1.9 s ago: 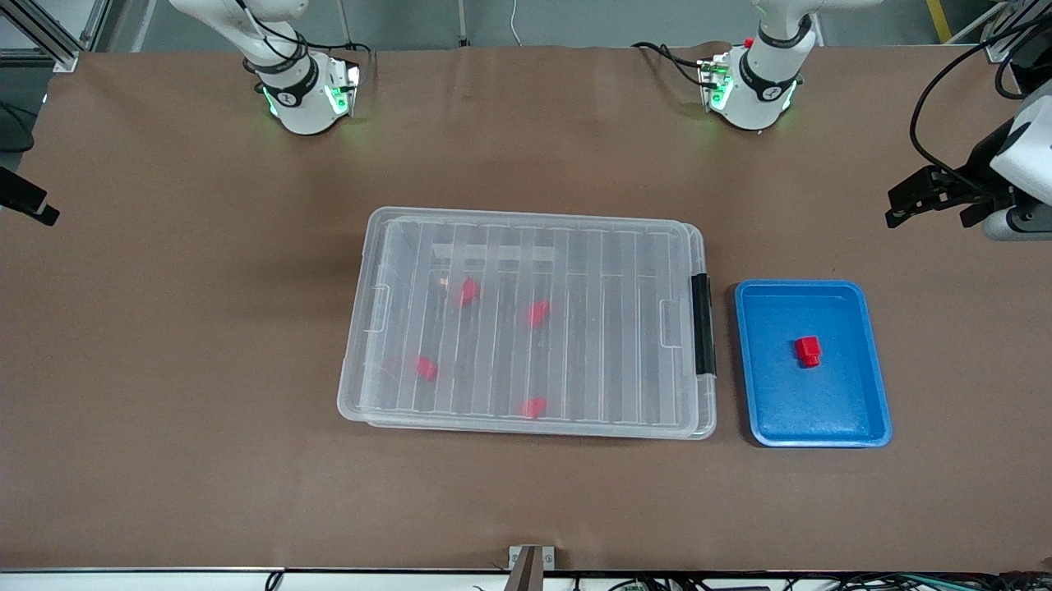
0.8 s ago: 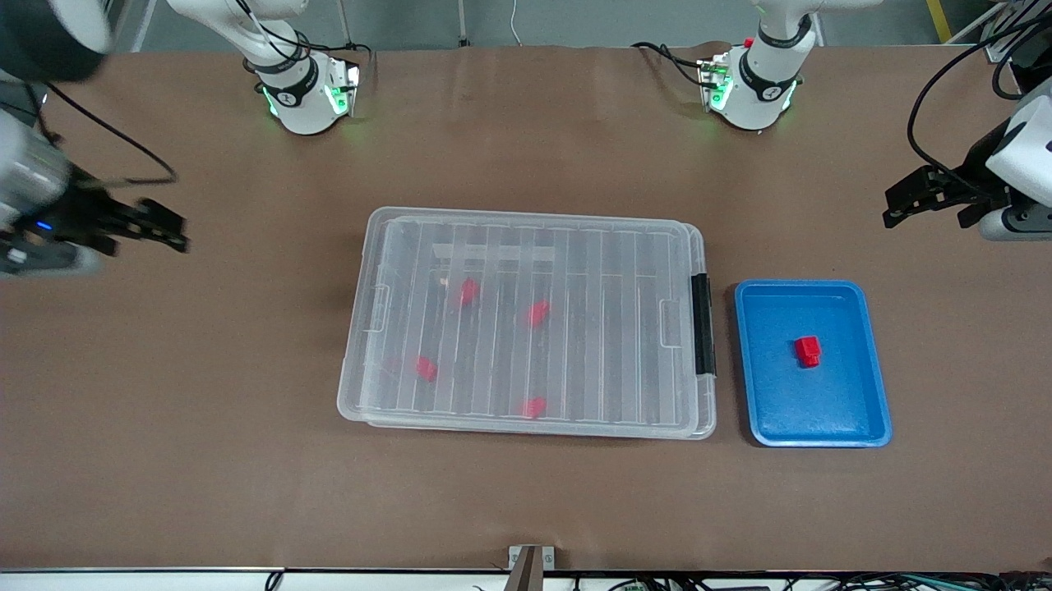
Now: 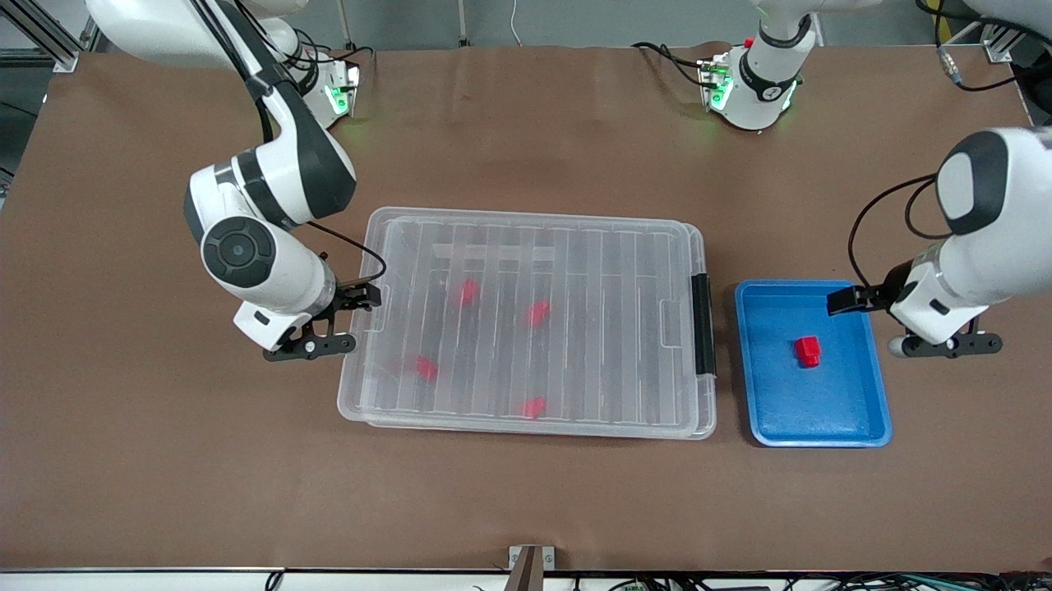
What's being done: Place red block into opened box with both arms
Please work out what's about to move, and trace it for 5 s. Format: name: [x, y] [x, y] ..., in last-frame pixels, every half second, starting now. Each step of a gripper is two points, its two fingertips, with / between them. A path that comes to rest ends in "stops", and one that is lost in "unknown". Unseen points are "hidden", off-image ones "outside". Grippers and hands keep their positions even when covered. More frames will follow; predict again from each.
clear plastic box lid: [524, 320] [524, 320] [523, 320] [478, 320] [449, 320] [422, 319] [406, 318] stops
red block: [807, 351] [807, 351] [807, 351] [807, 351] [802, 352] [796, 354] [792, 355] hidden hidden hidden [623, 346]
robot's left gripper: [832, 310]/[885, 308] [817, 349]/[863, 344] [800, 354]/[842, 347] [792, 349]/[831, 342] [800, 349]/[817, 346] [820, 357]/[837, 355] [723, 336]/[742, 336] [634, 324]/[652, 324] [616, 335]/[632, 335] [609, 341]/[631, 341] [624, 330]/[675, 328]
robot's right gripper: [313, 311]/[366, 305] [328, 317]/[379, 309] [314, 323]/[365, 315] [270, 334]/[322, 323] [199, 343]/[251, 329] [177, 345]/[231, 330] [151, 343]/[211, 337] [19, 277]/[87, 290] outside/[41, 241] outside/[45, 241] outside/[50, 241]

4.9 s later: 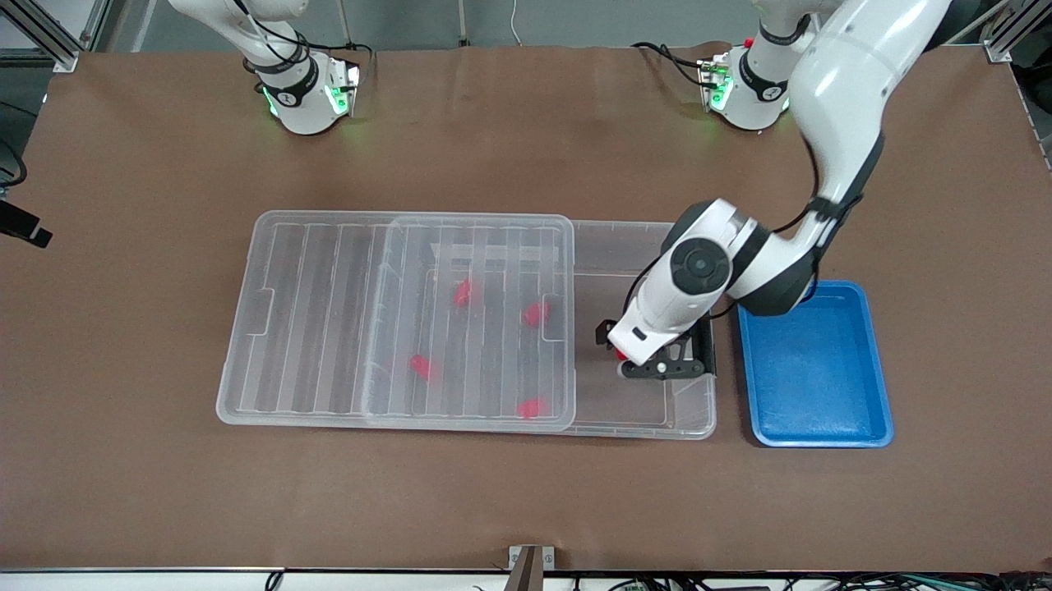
clear plastic box lid: [406, 318] [406, 318] [406, 318] [406, 318] [415, 319] [447, 319] [478, 320] [500, 320] [505, 320] stops
robot's left gripper: [610, 343]/[657, 342] [698, 310]/[756, 306] [823, 268]/[887, 265] [874, 243]/[941, 241] [896, 229]/[962, 228] [895, 211]/[960, 211] stops
robot's right gripper: outside/[46, 241] outside/[48, 239] outside/[61, 239] [109, 317]/[137, 312] [197, 327]/[198, 326] [244, 317]/[245, 317] [293, 309]/[293, 309] [330, 306]/[330, 306] [328, 310]/[333, 309] [175, 317]/[220, 313] [7, 227]/[73, 228]

